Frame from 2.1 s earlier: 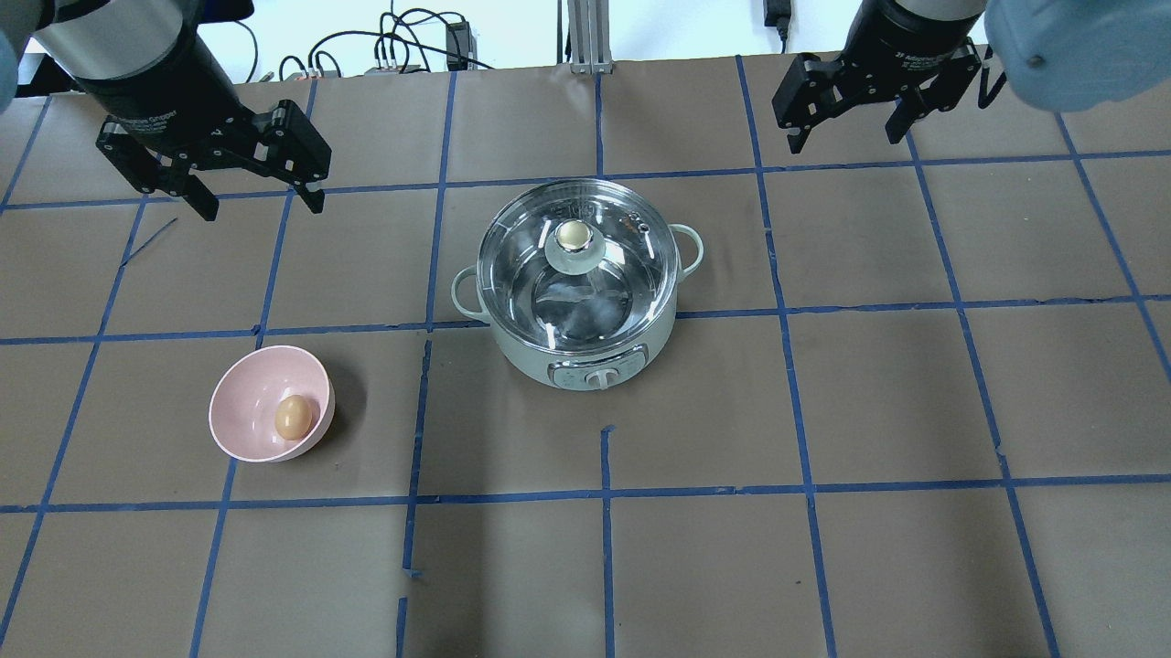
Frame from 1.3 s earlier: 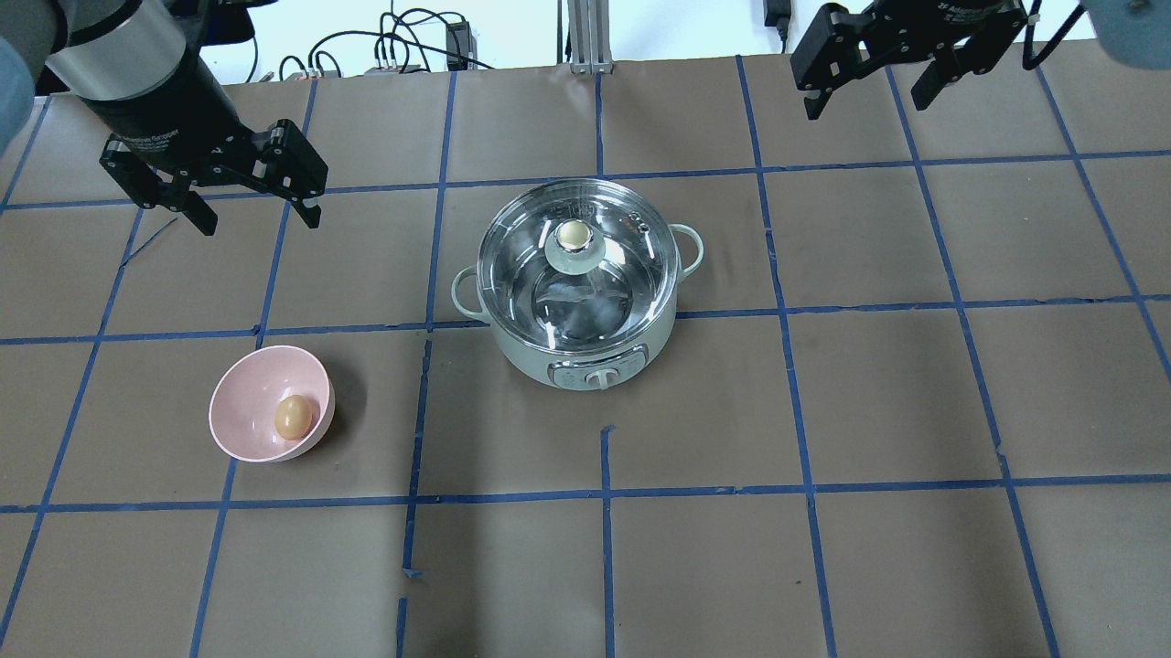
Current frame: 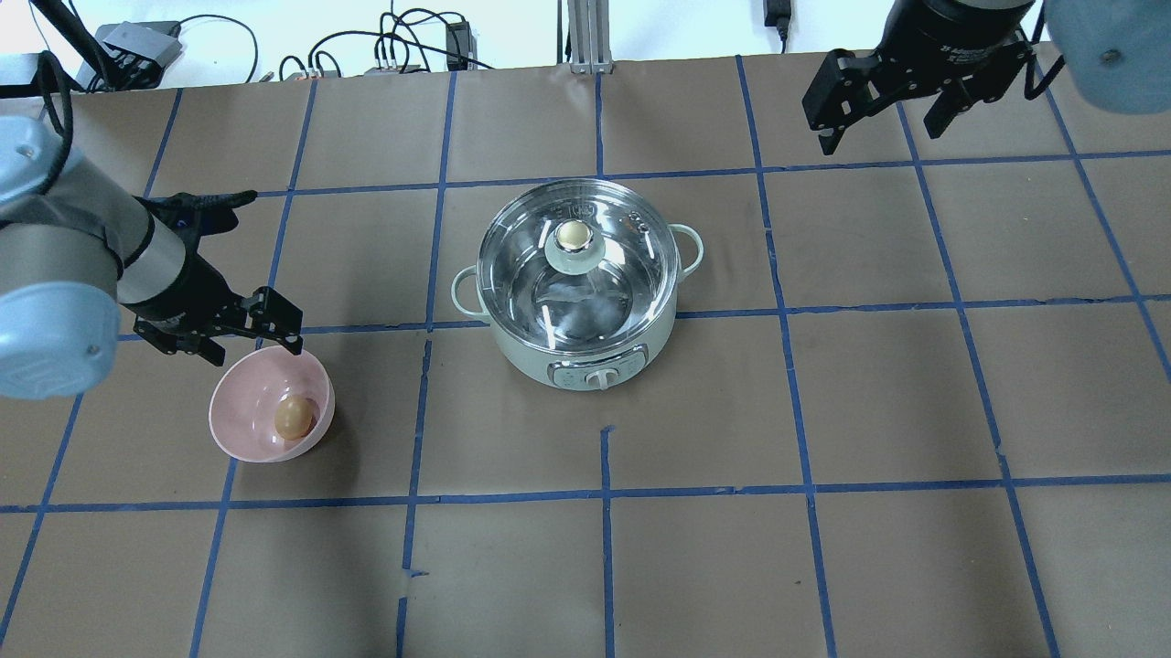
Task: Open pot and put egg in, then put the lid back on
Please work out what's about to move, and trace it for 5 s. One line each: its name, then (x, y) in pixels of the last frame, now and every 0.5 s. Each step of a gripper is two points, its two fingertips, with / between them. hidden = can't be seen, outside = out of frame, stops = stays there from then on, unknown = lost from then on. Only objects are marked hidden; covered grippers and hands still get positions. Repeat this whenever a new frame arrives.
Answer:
robot's left gripper: (227, 360)/(298, 349) (241, 391)/(310, 380) (234, 401)/(305, 389) (239, 416)/(307, 401) (244, 418)/(312, 403) (245, 422)/(312, 407) (249, 418)/(315, 402) (258, 419)/(313, 405) (256, 421)/(313, 407) (258, 425)/(315, 411) (263, 428)/(318, 414)
robot's right gripper: (828, 146)/(926, 131) (831, 164)/(928, 145) (816, 166)/(910, 150) (810, 152)/(905, 138) (810, 158)/(905, 144) (807, 161)/(902, 150) (774, 154)/(866, 142) (642, 154)/(730, 142) (577, 168)/(663, 159) (564, 205)/(644, 195) (553, 206)/(632, 193)

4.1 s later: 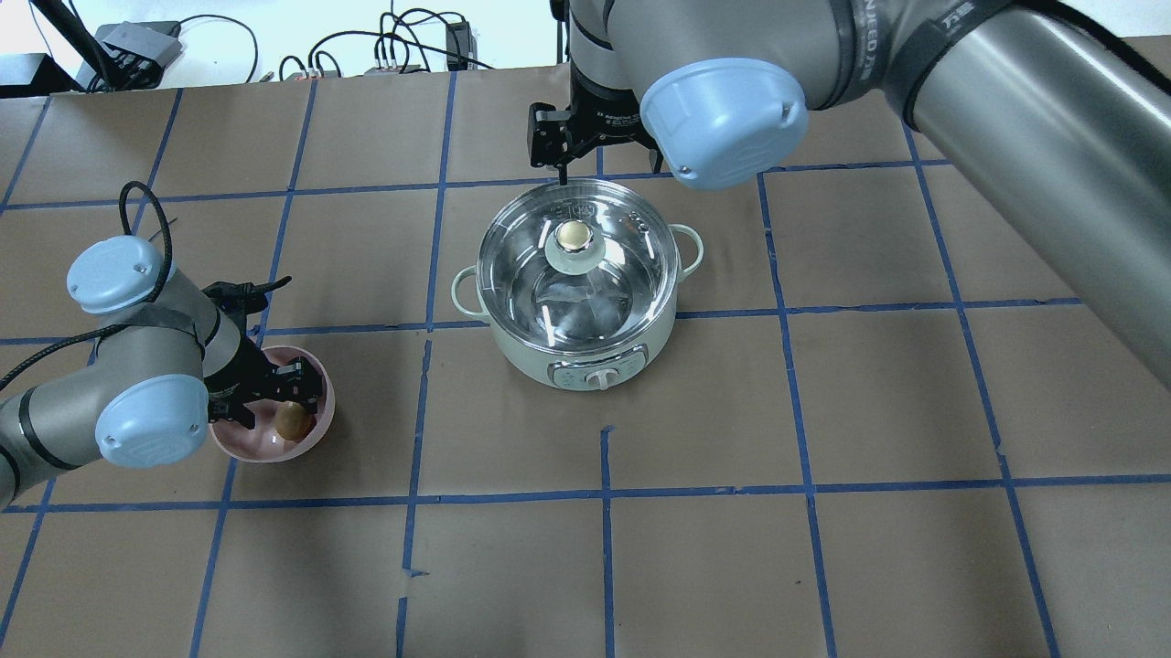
brown egg: (295, 417) (293, 418) (291, 419) (289, 420) (285, 416) (282, 409) (279, 383) (275, 355) (278, 328) (298, 306) (318, 283)
glass pot lid with knob: (578, 265) (578, 265) (578, 265) (578, 265) (578, 265) (578, 265) (578, 265) (578, 265) (581, 263) (592, 255) (602, 247)
robot's left gripper: (257, 423)/(314, 408) (259, 426)/(316, 411) (264, 429)/(319, 414) (274, 429)/(314, 419) (277, 424)/(310, 416) (274, 417)/(307, 408) (263, 393)/(298, 384) (256, 361)/(292, 352) (272, 336)/(309, 325) (287, 315)/(325, 304) (309, 291)/(348, 281)
robot's right gripper: (567, 177)/(652, 167) (563, 211)/(643, 200) (549, 207)/(627, 193) (545, 219)/(619, 197) (547, 232)/(614, 208) (547, 243)/(605, 222) (551, 242)/(595, 226) (548, 246)/(591, 230) (550, 251)/(592, 234) (553, 246)/(590, 230) (582, 218)/(621, 202)

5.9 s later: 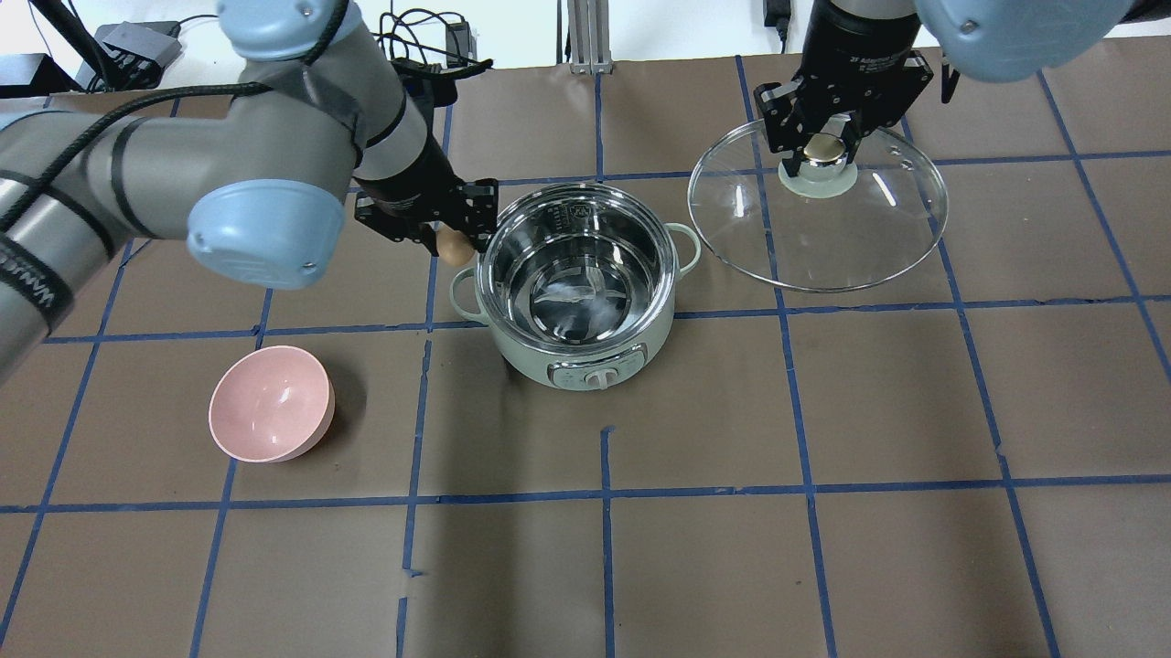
brown egg: (452, 247) (510, 242) (531, 258) (534, 275) (529, 285) stops
glass pot lid with knob: (818, 203) (846, 196) (851, 197) (847, 198) (842, 197) (834, 192) (770, 200) (655, 231) (600, 248) (585, 255) (583, 260)
robot's left gripper: (439, 248)/(478, 244) (499, 244)/(536, 241) (518, 258)/(554, 257) (516, 260)/(554, 259) (488, 232)/(554, 231) (398, 222)/(480, 217) (270, 223)/(365, 217) (194, 200)/(296, 192) (228, 193)/(321, 187) stops
robot's right gripper: (791, 169)/(839, 158) (822, 161)/(870, 150) (825, 164)/(873, 152) (822, 163)/(870, 151) (819, 165)/(866, 153) (813, 159)/(861, 147) (754, 166)/(800, 155) (627, 202)/(671, 193) (574, 222)/(615, 215) (563, 224)/(604, 217) (561, 231)/(602, 224)

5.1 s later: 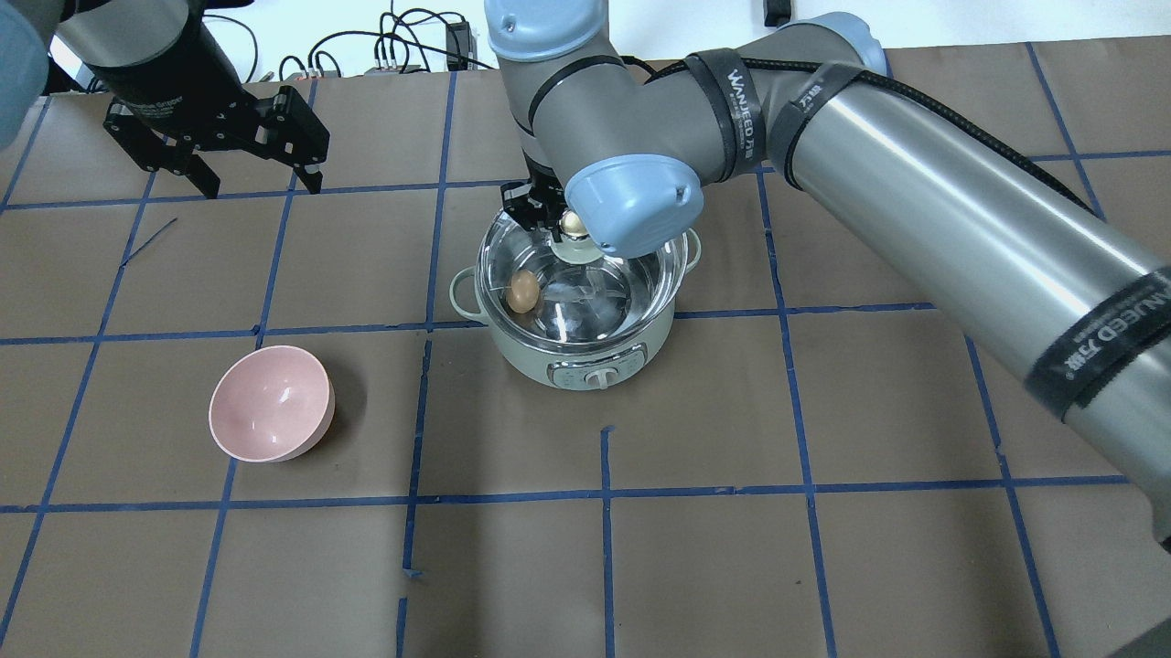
robot's right gripper: (561, 235)/(602, 227) (555, 244)/(595, 236) (553, 242)/(593, 234) (550, 237)/(589, 229) (550, 237)/(590, 229) (551, 236)/(590, 228) (545, 234)/(595, 224) (542, 224)/(603, 214) (592, 153)/(675, 146) (789, 78)/(892, 89) (822, 174)/(926, 187)

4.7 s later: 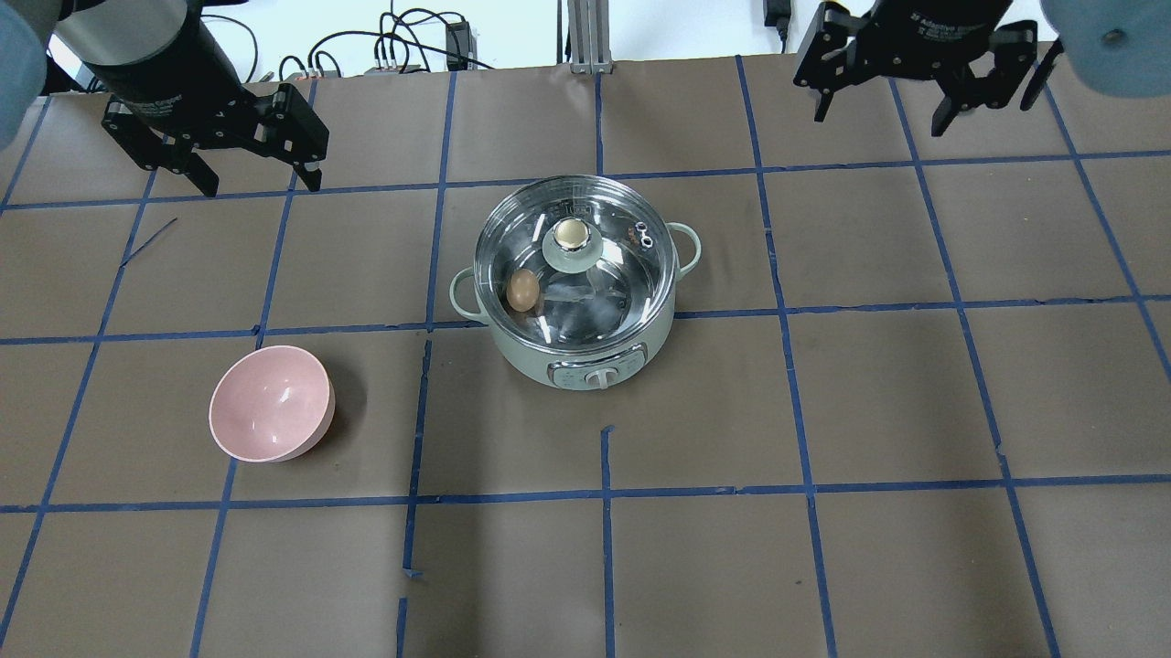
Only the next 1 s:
robot's right gripper: (822, 111)/(929, 124) (816, 182)/(919, 191) (783, 176)/(883, 177)

